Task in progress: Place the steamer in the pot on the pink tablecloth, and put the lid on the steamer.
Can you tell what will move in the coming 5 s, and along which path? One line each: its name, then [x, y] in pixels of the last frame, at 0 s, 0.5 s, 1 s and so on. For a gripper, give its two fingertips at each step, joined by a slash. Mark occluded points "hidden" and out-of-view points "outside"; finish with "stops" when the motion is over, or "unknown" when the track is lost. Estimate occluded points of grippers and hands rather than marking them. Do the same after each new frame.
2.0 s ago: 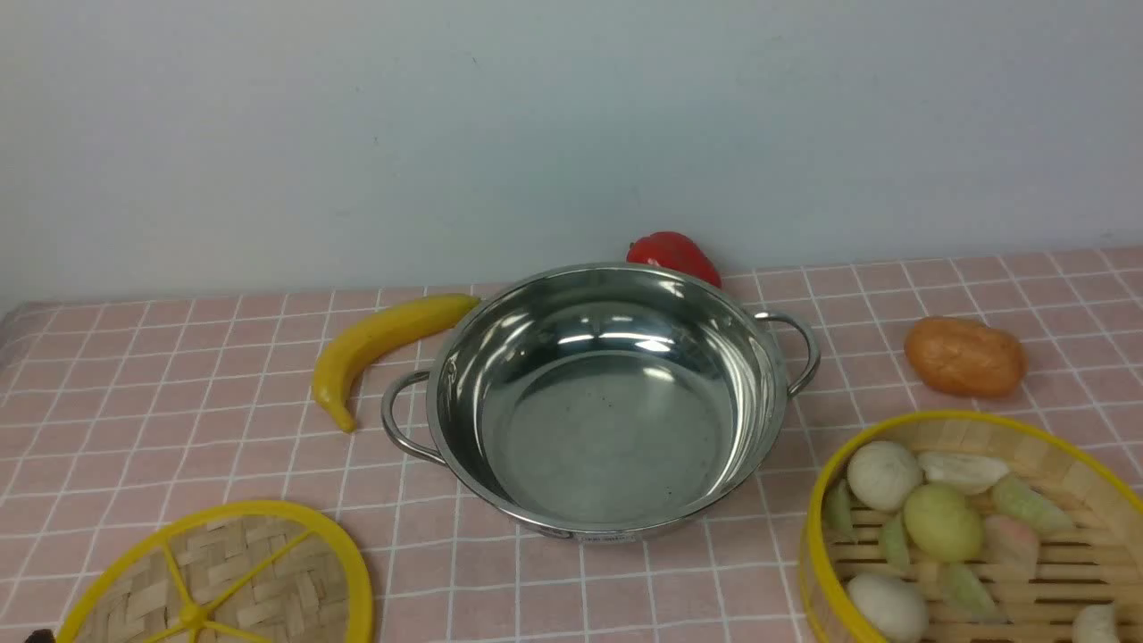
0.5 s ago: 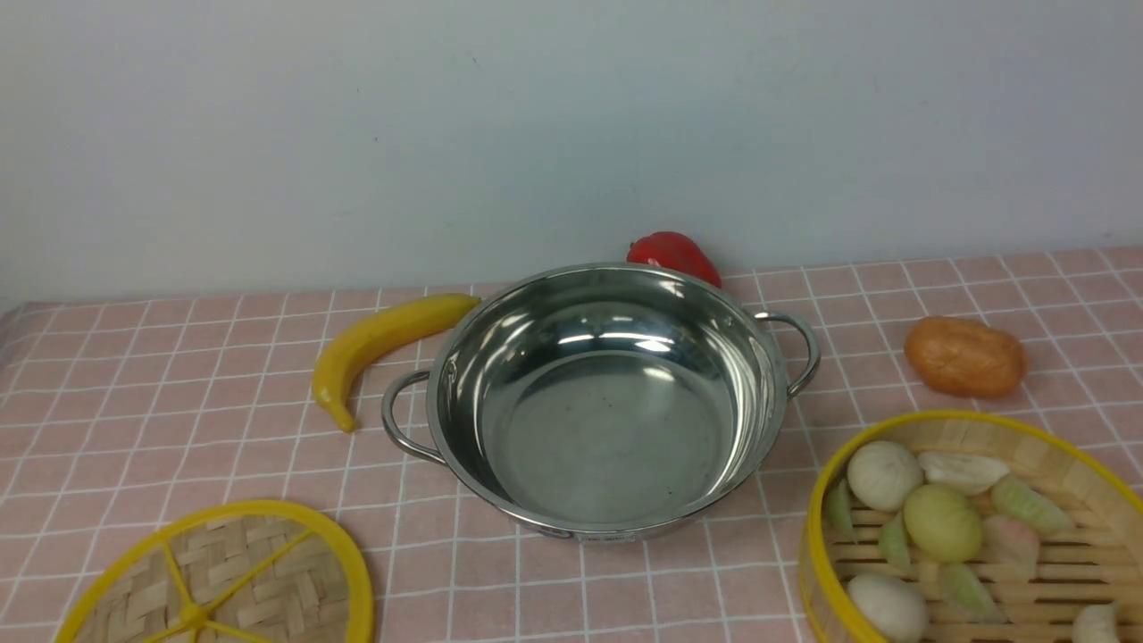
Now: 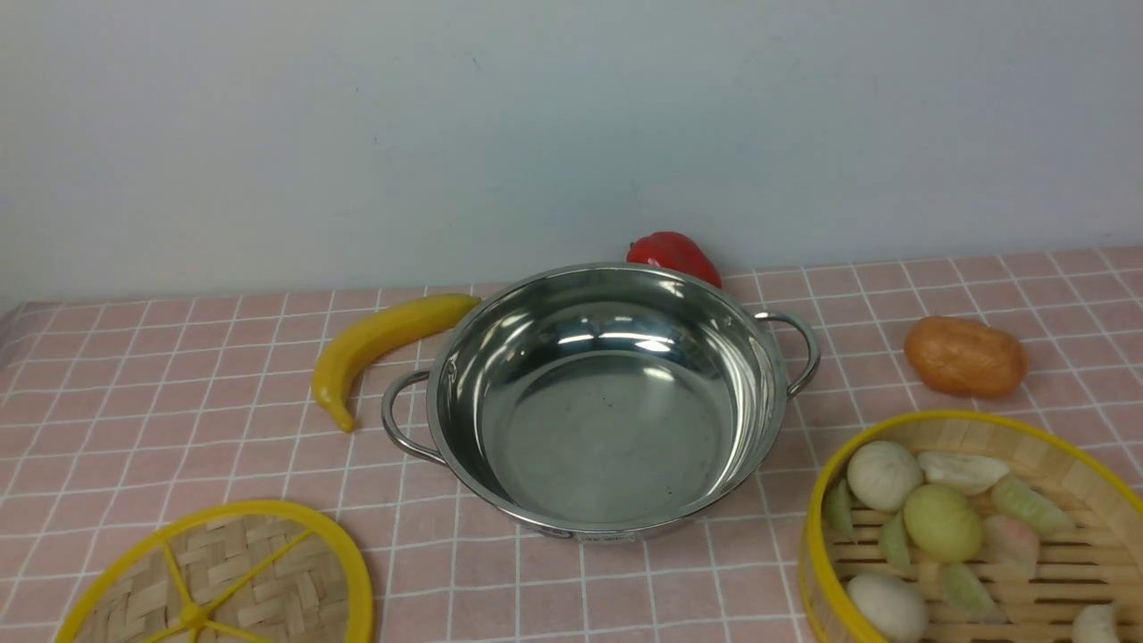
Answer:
bamboo steamer with buns and dumplings: [988, 557] [988, 557] [988, 557] [988, 557] [988, 557] [988, 557] [1014, 562] [1039, 472] [870, 313] [711, 279] [636, 329]
robot's right gripper: outside outside outside [1116, 634]/outside outside outside outside outside [884, 398]/[887, 386] [616, 433]/[614, 422] [634, 448]/[633, 437]

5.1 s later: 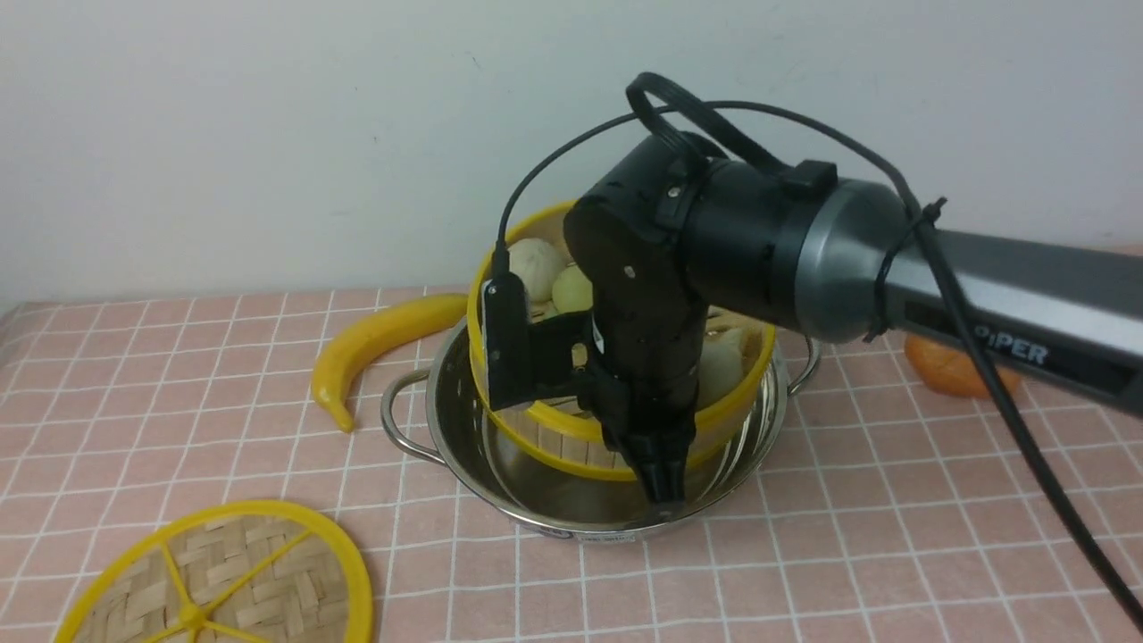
bamboo steamer with buns and dumplings: [621, 339] [618, 380] [611, 402] stops
robot's right gripper: [640, 446]/[640, 435] [638, 494]/[638, 484] [637, 512]/[635, 452] [625, 449]/[629, 371] [711, 157]/[711, 157] [744, 126]/[746, 125] outside outside outside outside outside

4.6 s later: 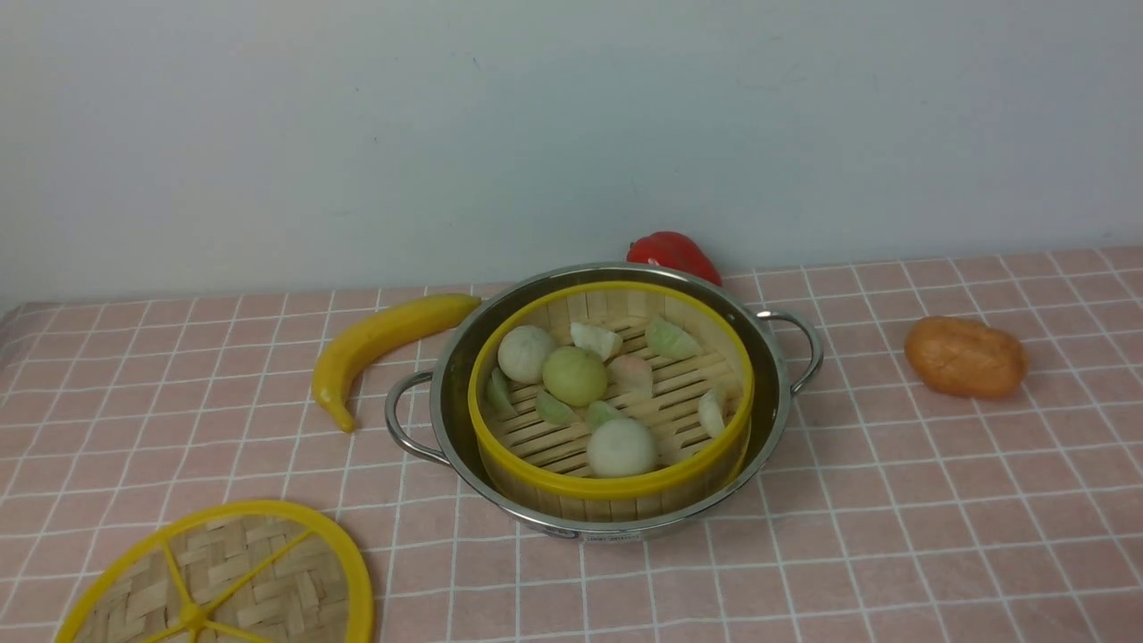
woven bamboo lid with yellow rim: [207, 622] [207, 622] [207, 622] [207, 622] [207, 622] [207, 622] [207, 622] [199, 579] [178, 472] [207, 335] [333, 195]
robot's left gripper: outside outside/[23, 615] [38, 544]/[69, 524] [4, 640]/[59, 641] [98, 564]/[143, 565] [152, 611]/[193, 610] [162, 627]/[203, 625] [175, 629]/[197, 628] [108, 514]/[129, 518] [169, 319]/[185, 331] [290, 154]/[301, 173]

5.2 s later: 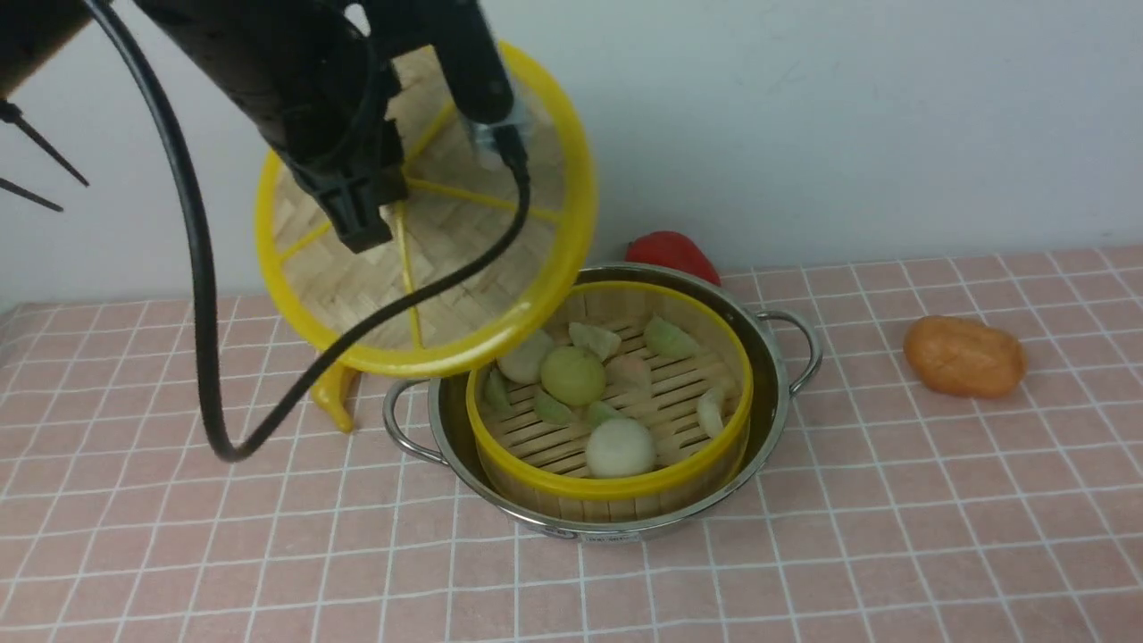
woven bamboo lid with yellow rim: [425, 207] [508, 297] [507, 330] [450, 327] [484, 305] [518, 282] [526, 235] [517, 236] [555, 309] [572, 340] [587, 352]
robot's left gripper: [379, 169]/[386, 191] [501, 272]/[504, 290] [498, 251]/[510, 266] [401, 287]/[412, 306] [416, 284]/[427, 304] [659, 286]/[678, 292] [411, 208]/[432, 213] [491, 227]/[509, 234] [564, 293]/[577, 307] [550, 303]/[558, 320] [569, 302]/[575, 319]

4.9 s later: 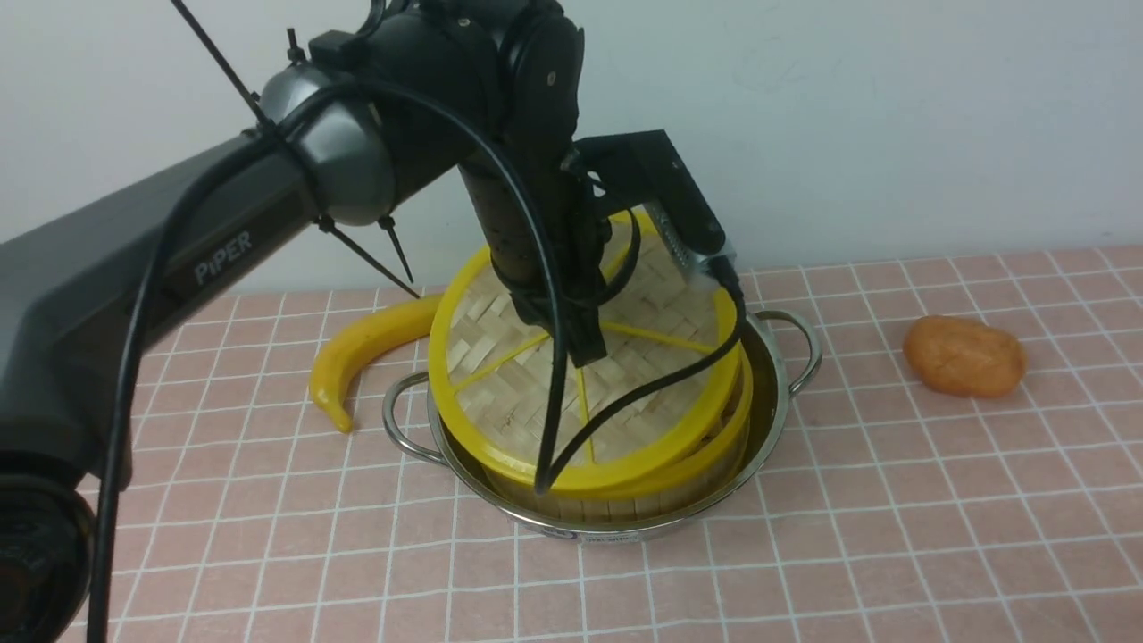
woven bamboo lid with yellow rim: [586, 352] [593, 353] [601, 354] [608, 355] [608, 347] [595, 337] [601, 321] [611, 319] [595, 342] [583, 361] [604, 357]
robot's left gripper: [562, 308]/[569, 326] [576, 295]/[582, 312] [589, 300]/[595, 317] [585, 314]/[591, 331] [594, 300]/[600, 317] [570, 303]/[576, 320] [580, 254]/[588, 272] [586, 285]/[594, 301] [579, 269]/[590, 284] [549, 317]/[560, 333] [576, 322]/[585, 338]

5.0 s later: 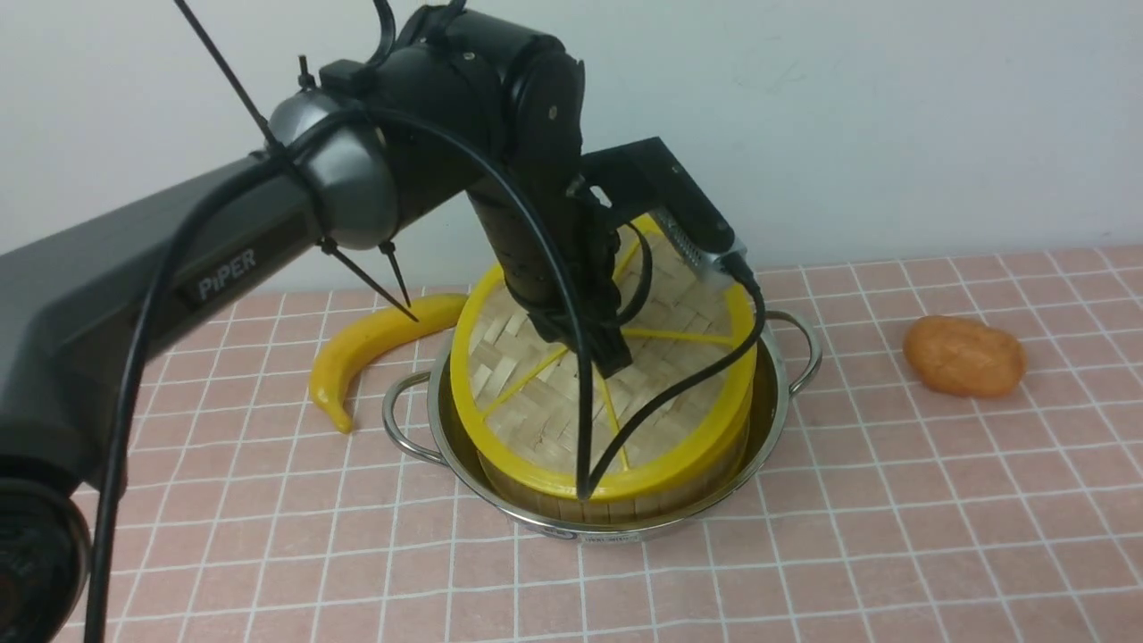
woven bamboo lid with yellow rim: [604, 357] [604, 348] [602, 368] [609, 368] [611, 377] [608, 355] [615, 328] [617, 342] [612, 360] [609, 361] [610, 371]
robot's left gripper: [576, 322]/[585, 338] [582, 310]/[592, 326] [583, 326]/[592, 342] [595, 321]/[603, 336] [597, 325]/[606, 341] [589, 301]/[599, 316] [591, 287]/[601, 301] [603, 306]/[613, 319] [595, 311]/[605, 324] [593, 314]/[604, 326] [594, 320]/[604, 332]

